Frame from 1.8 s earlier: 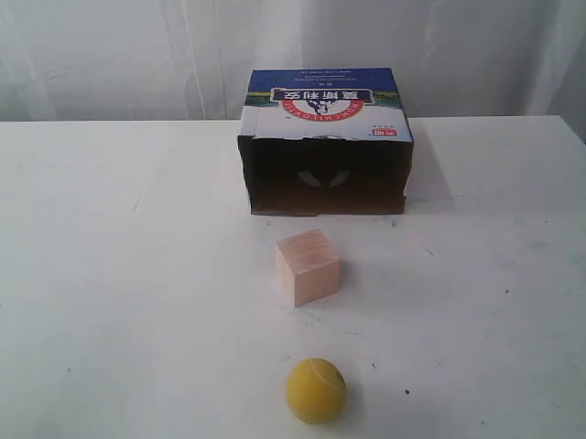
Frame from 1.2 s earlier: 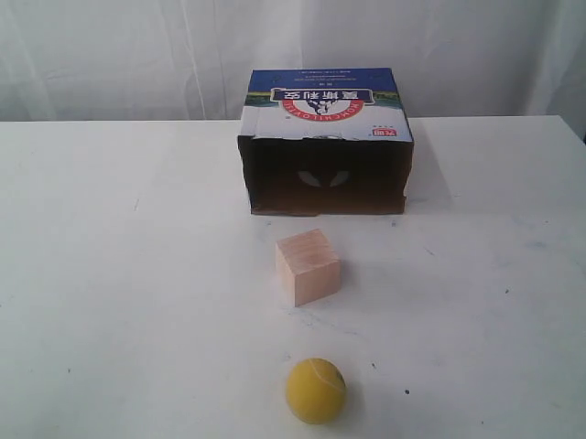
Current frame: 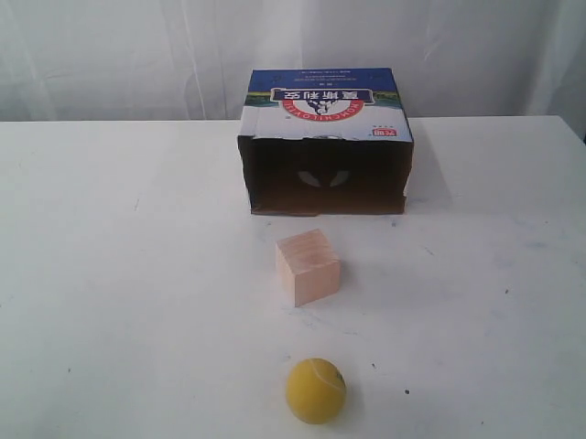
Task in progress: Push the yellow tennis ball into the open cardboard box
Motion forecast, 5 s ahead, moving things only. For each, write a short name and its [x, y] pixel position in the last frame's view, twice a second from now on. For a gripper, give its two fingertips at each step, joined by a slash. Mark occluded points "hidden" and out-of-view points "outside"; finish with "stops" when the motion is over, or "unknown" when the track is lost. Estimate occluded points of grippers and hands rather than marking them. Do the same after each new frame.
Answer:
yellow tennis ball: [316, 391] [316, 391] [316, 391] [316, 389] [315, 387] [335, 380] [352, 365] [348, 349] [355, 344] [386, 341] [425, 326]
robot's right gripper: outside outside [341, 362]/[341, 362] [294, 386]/[294, 386] [296, 387]/[296, 387] [342, 372]/[342, 372] [375, 315]/[375, 315] [336, 343]/[336, 343] [345, 352]/[345, 352] [411, 327]/[411, 327] [430, 306]/[430, 306]

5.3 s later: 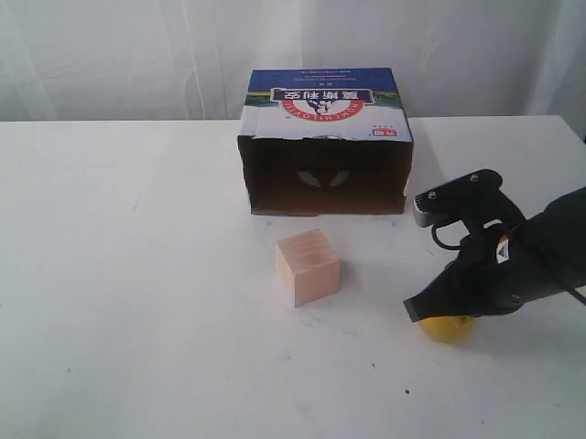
yellow tennis ball: [447, 316] [441, 312] [437, 310] [431, 302] [412, 282] [381, 248] [334, 195] [287, 143] [295, 147] [310, 149] [326, 150]
robot's right gripper: [448, 306]/[448, 306] [437, 296]/[437, 296] [432, 260]/[432, 260] [449, 308]/[449, 308] [443, 269]/[443, 269] [393, 260]/[393, 260] [411, 162]/[411, 162] [453, 217]/[453, 217] [468, 196]/[468, 196] [536, 280]/[536, 280] [580, 324]/[580, 324]

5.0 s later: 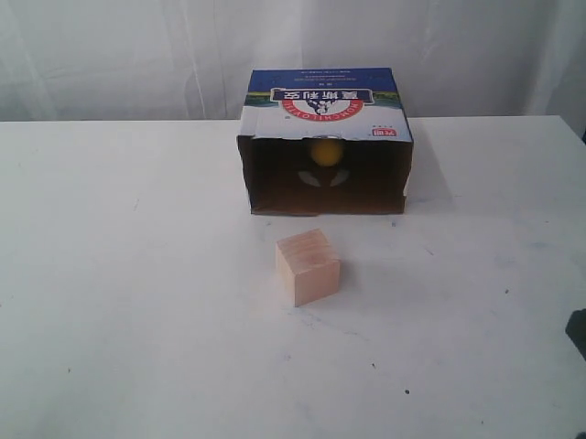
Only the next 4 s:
yellow tennis ball: [326, 150] [292, 134] [286, 133] [286, 135] [286, 139] stops
robot's right gripper: [580, 324]/[580, 324] outside outside outside outside outside stops

